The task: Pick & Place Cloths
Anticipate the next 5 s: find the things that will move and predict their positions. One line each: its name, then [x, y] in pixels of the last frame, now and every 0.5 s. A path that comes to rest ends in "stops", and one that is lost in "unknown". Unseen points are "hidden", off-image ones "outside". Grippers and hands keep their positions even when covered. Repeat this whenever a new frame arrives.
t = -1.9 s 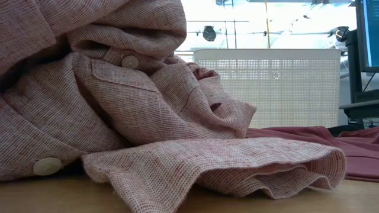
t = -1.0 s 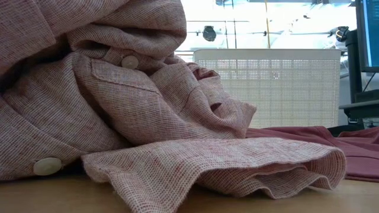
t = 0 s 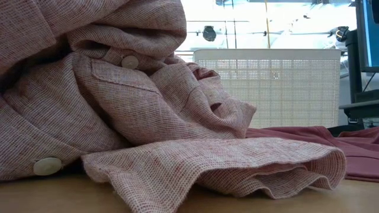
maroon garment with tag: [334, 149] [334, 149] [334, 149] [334, 149] [334, 149] [306, 101] [282, 33] [319, 19] hidden hidden [246, 5]

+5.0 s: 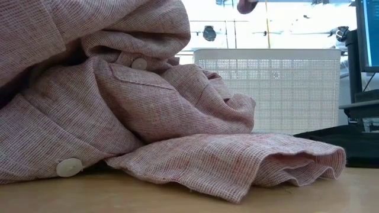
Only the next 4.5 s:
maroon garment with tag: [246, 5] [235, 9] [211, 13] [210, 18] [206, 20] [208, 20] [209, 20] [208, 20] [205, 21] [204, 21]

